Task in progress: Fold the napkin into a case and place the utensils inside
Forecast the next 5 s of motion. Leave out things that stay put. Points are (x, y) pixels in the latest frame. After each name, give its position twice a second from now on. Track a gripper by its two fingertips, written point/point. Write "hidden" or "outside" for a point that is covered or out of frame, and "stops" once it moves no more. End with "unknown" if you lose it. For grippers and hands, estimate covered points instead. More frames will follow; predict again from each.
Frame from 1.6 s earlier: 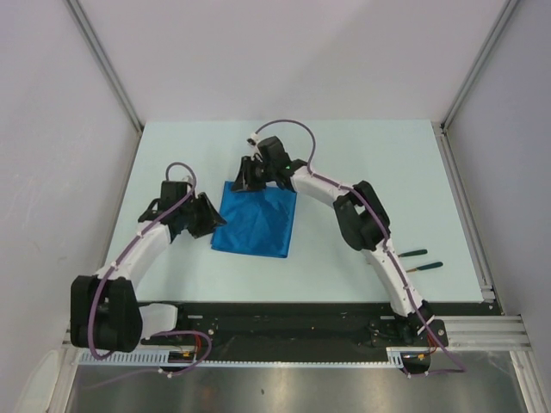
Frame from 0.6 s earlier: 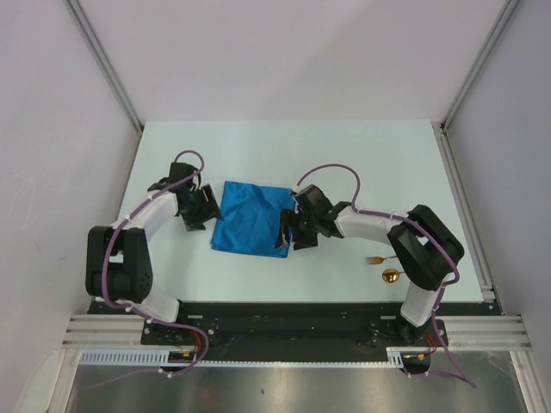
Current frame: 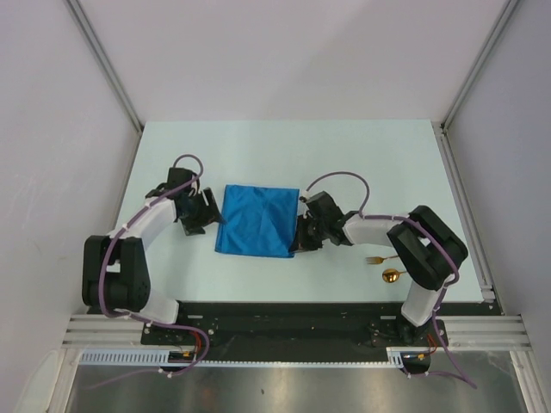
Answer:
blue cloth napkin: (257, 221) (272, 219) (282, 217) (282, 217) (282, 217) (281, 217) (280, 216) (279, 217) (279, 213) (278, 209) (278, 207)
robot's left gripper: (205, 231)/(223, 223) (218, 230)/(234, 221) (224, 203)/(241, 194) (226, 206)/(232, 203) (220, 208)/(235, 201) (230, 205)/(245, 198) (232, 204)/(235, 203) (221, 199)/(236, 193) (231, 193)/(247, 190) (233, 195)/(250, 191) (230, 207)/(247, 203)
robot's right gripper: (291, 250)/(291, 250) (320, 227)/(322, 228) (309, 224)/(326, 226) (312, 235)/(329, 239) (324, 225)/(342, 232) (324, 221)/(342, 228) (313, 218)/(329, 223) (314, 222)/(327, 225) (323, 228)/(324, 228) (325, 207)/(325, 207) (325, 199)/(342, 204)

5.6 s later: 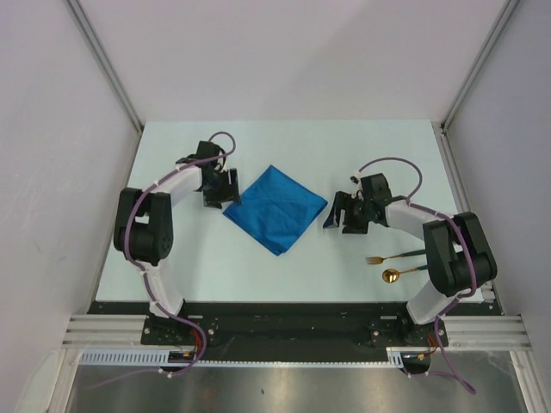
blue cloth napkin: (275, 209) (275, 209) (276, 211) (285, 234) (287, 240) stops
robot's left gripper: (223, 207)/(240, 204) (221, 211)/(236, 209) (231, 218)/(231, 218) (262, 272)/(262, 272) (246, 289)/(260, 279) (267, 259)/(267, 259) (264, 278)/(264, 278) (264, 280)/(264, 280) (264, 280)/(264, 280) (259, 274)/(266, 272) (236, 241)/(244, 236)
robot's right gripper: (325, 226)/(342, 231) (323, 224)/(340, 228) (315, 231)/(332, 234) (316, 253)/(333, 256) (330, 259)/(342, 261) (333, 259)/(339, 260) (331, 258)/(335, 259) (331, 258)/(333, 258) (329, 255)/(331, 255) (321, 251)/(321, 251) (277, 229)/(277, 229)

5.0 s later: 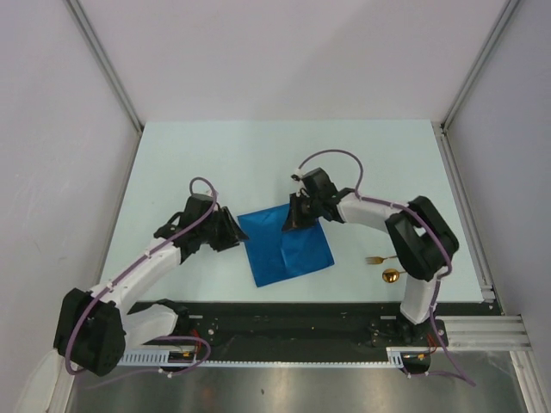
robot's left gripper: (240, 242)/(247, 238) (227, 244)/(233, 240) (227, 245)/(233, 241) (232, 246)/(237, 243) (257, 253)/(260, 252) (265, 258)/(267, 258) (259, 275)/(260, 275) (261, 280)/(263, 280) (242, 242)/(256, 236) (235, 227)/(250, 220) (228, 231)/(242, 222)
robot's right gripper: (283, 230)/(283, 230) (255, 225)/(255, 225) (247, 219)/(247, 219) (241, 219)/(251, 219) (286, 204)/(293, 205) (298, 209)/(298, 209) (295, 202)/(295, 202) (297, 202)/(297, 202) (298, 191)/(303, 193) (272, 233)/(292, 226) (252, 274)/(267, 261)

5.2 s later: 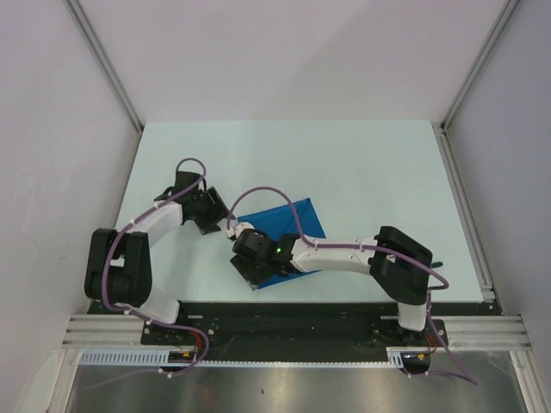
blue cloth napkin: (287, 243) (287, 243) (287, 243) (287, 241) (286, 239) (285, 238) (284, 238) (268, 243) (236, 242) (178, 241) (191, 246)
robot's left gripper: (221, 228)/(234, 218) (219, 224)/(231, 213) (217, 225)/(230, 213) (226, 232)/(240, 219) (233, 232)/(248, 219) (239, 229)/(251, 219) (239, 223)/(239, 223) (224, 217)/(224, 217) (203, 209)/(203, 209) (146, 181)/(146, 181) (229, 206)/(229, 206)
robot's right gripper: (251, 280)/(266, 267) (253, 283)/(262, 275) (258, 278)/(259, 278) (262, 270)/(262, 270) (260, 267)/(260, 267) (260, 261)/(260, 261) (259, 266)/(259, 266) (241, 269)/(241, 269) (219, 269)/(219, 269) (158, 259)/(158, 259) (232, 265)/(232, 265)

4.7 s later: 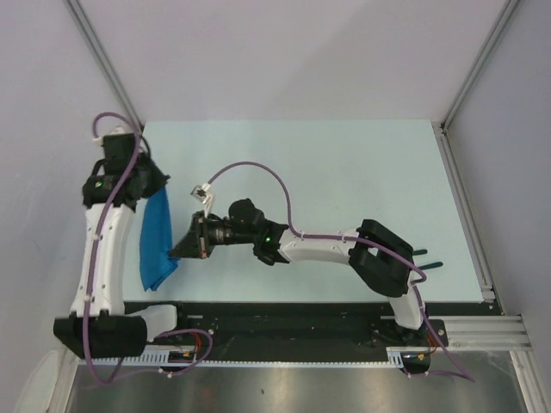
blue cloth napkin: (158, 241) (205, 248) (232, 249) (240, 251) stops
robot's left gripper: (165, 180)/(165, 180) (245, 208)/(245, 208) (268, 212)/(268, 212) (268, 185)/(288, 181) (254, 258)/(269, 259) (267, 278)/(278, 280) (274, 282)/(279, 283) (282, 281)/(282, 281) (270, 277)/(286, 282) (242, 232)/(253, 229) (237, 232)/(247, 229)
robot's right gripper: (169, 257)/(169, 257) (249, 267)/(249, 267) (271, 269)/(271, 269) (282, 272)/(297, 272) (287, 257)/(297, 258) (283, 238)/(287, 239) (281, 239)/(283, 239) (282, 239)/(282, 239) (286, 236)/(294, 238) (275, 272)/(283, 271) (274, 289)/(282, 288)

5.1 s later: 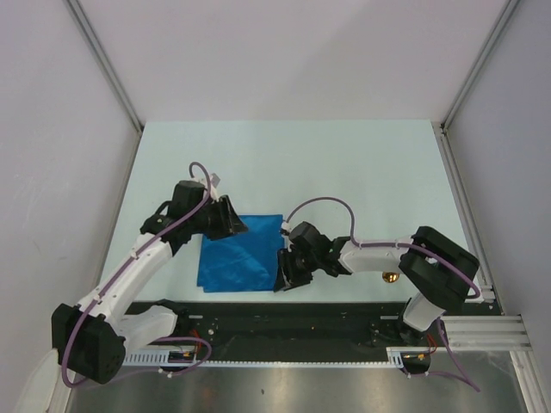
blue cloth napkin: (242, 253) (242, 253) (244, 254) (246, 255) (247, 255) (248, 253) (250, 251) (262, 238) (265, 235) stops
robot's left gripper: (237, 232)/(247, 229) (232, 233)/(243, 230) (224, 237)/(236, 232) (220, 234)/(230, 228) (232, 245)/(241, 241) (227, 236)/(237, 232) (223, 233)/(234, 229) (220, 219)/(231, 212) (184, 213)/(197, 202) (164, 215)/(179, 199) (167, 215)/(182, 199)
robot's right gripper: (274, 290)/(283, 289) (278, 285)/(279, 285) (287, 288)/(287, 288) (285, 284)/(293, 284) (279, 237)/(294, 240) (274, 224)/(286, 225) (282, 222)/(282, 222) (295, 203)/(295, 203) (275, 206)/(297, 201) (226, 258)/(242, 249) (228, 265)/(243, 256)

